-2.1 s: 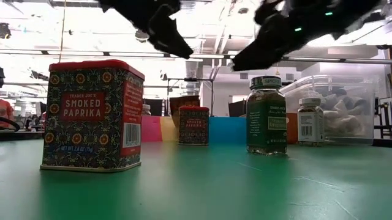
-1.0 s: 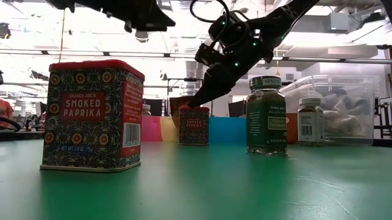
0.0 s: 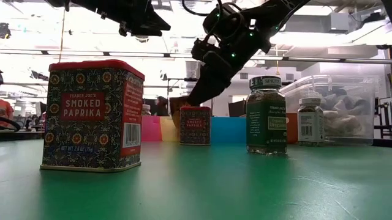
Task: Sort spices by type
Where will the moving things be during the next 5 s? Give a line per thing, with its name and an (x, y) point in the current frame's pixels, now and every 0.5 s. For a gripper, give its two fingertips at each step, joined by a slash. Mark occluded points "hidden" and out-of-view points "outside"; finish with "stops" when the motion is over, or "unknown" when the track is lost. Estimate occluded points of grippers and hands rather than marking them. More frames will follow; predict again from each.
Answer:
smoked paprika tin with red lid: (195, 126) (195, 126) (195, 126) (195, 124) (201, 104) (214, 95) (224, 108) (225, 114) (224, 115) (224, 117) (224, 128)
robot's right gripper: (188, 101)/(192, 106) (190, 105)/(194, 106) (192, 111)/(197, 113) (190, 121)/(194, 122) (198, 104)/(200, 106) (216, 76)/(221, 76) (217, 107)/(222, 107) (218, 110)/(221, 109) stops

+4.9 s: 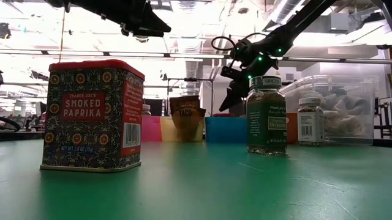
smoked paprika tin with red lid: (94, 116) (94, 116) (94, 116) (94, 116) (94, 116) (94, 116) (94, 116) (121, 115) (197, 56) (215, 82) (223, 110)
robot's left gripper: (164, 33)/(170, 30) (164, 34)/(170, 29) (163, 36)/(169, 32) (157, 29)/(160, 23) (138, 19)/(138, 9) (136, 18)/(136, 6) (132, 28)/(132, 17) (133, 29)/(133, 18) (153, 27)/(158, 22) (162, 21)/(165, 17) (164, 36)/(167, 33)
robot's right gripper: (219, 110)/(221, 109) (216, 90)/(221, 90) (202, 41)/(202, 54) (163, 17)/(166, 45) (88, 0)/(123, 36) (72, 39)/(123, 66) (71, 105)/(123, 106) (109, 97)/(128, 95) (190, 48)/(195, 47) (219, 78)/(224, 75) (217, 104)/(221, 103)

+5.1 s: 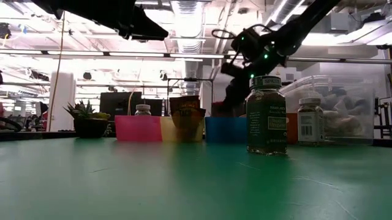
smoked paprika tin with red lid: (224, 117) (226, 124) (226, 125) stops
robot's left gripper: (164, 36)/(167, 34) (165, 35)/(167, 32) (165, 35)/(167, 32) (164, 36)/(167, 34) (164, 38)/(166, 36) (164, 38)/(166, 36) (163, 40)/(165, 39) (158, 36)/(161, 34) (150, 36)/(152, 33) stops
robot's right gripper: (219, 111)/(223, 108) (223, 118)/(226, 113) (220, 119)/(222, 115) (222, 114)/(226, 110) (236, 63)/(233, 70) (242, 61)/(233, 72) (249, 37)/(243, 49) (251, 34)/(245, 45) (255, 51)/(248, 59) (270, 66)/(262, 70) (299, 90)/(288, 84)

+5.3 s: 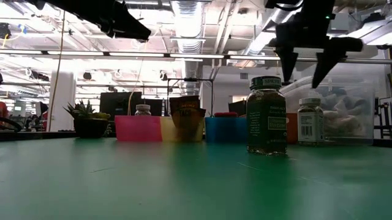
glass spice jar with white label: (311, 122) (311, 122) (311, 122) (278, 101) (245, 80) (221, 65) (207, 57) (201, 53) (197, 60) (184, 61) (177, 34)
robot's left gripper: (148, 36)/(150, 33) (148, 38)/(149, 35) (147, 38)/(149, 36) (147, 39)/(148, 37) (148, 37)/(149, 35) (161, 48)/(164, 46) (188, 38)/(195, 37) (196, 54)/(203, 55) (197, 58)/(200, 59) (184, 60)/(188, 59) (174, 41)/(178, 38)
robot's right gripper: (314, 89)/(286, 82) (325, 97)/(290, 92) (328, 109)/(297, 107) (322, 112)/(301, 111) (278, 84)/(262, 80) (227, 59)/(224, 58) (215, 54)/(215, 55) (211, 48)/(210, 50) (209, 32)/(206, 35) (215, 36)/(215, 41) (196, 17)/(198, 28)

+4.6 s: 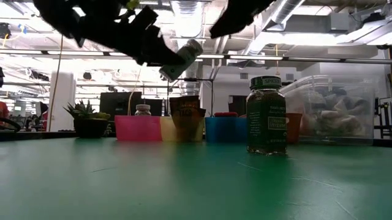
glass spice jar with white label: (181, 61) (176, 27) (172, 9) (172, 5) (172, 5) (174, 10) (178, 22) (164, 41) (143, 69) (142, 92) (146, 110)
robot's left gripper: (180, 62)/(183, 61) (174, 32)/(178, 28) (173, 11)/(175, 5) (172, 5)/outside (172, 5)/outside (173, 12)/(176, 7) (167, 23)/(173, 17) (128, 12)/(131, 1) (120, 18)/(123, 10) stops
robot's right gripper: (210, 32)/(211, 39) (194, 10)/(196, 23) outside/(193, 10) outside outside outside outside/(167, 5) (155, 17)/(160, 23) (132, 45)/(139, 49) (130, 79)/(137, 81) (132, 91)/(139, 92)

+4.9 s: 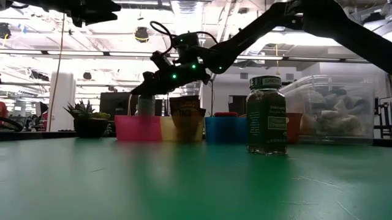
glass spice jar with white label: (146, 109) (145, 115) (146, 118) (146, 120) stops
robot's left gripper: (119, 16)/(122, 9) (119, 15)/(122, 8) (120, 14)/(122, 7) (120, 14)/(122, 7) (120, 16)/(122, 8) (120, 18)/(122, 11) (119, 18)/(122, 12) (119, 19)/(122, 12) (119, 23)/(121, 16) stops
robot's right gripper: (132, 90)/(139, 90) (133, 94)/(140, 95) (132, 96)/(139, 97) (132, 100)/(140, 102) (129, 85)/(138, 88) (140, 78)/(145, 81) (198, 35)/(192, 48) (249, 22)/(228, 37) (265, 54)/(235, 71) (276, 79)/(247, 87) (292, 109)/(262, 112)

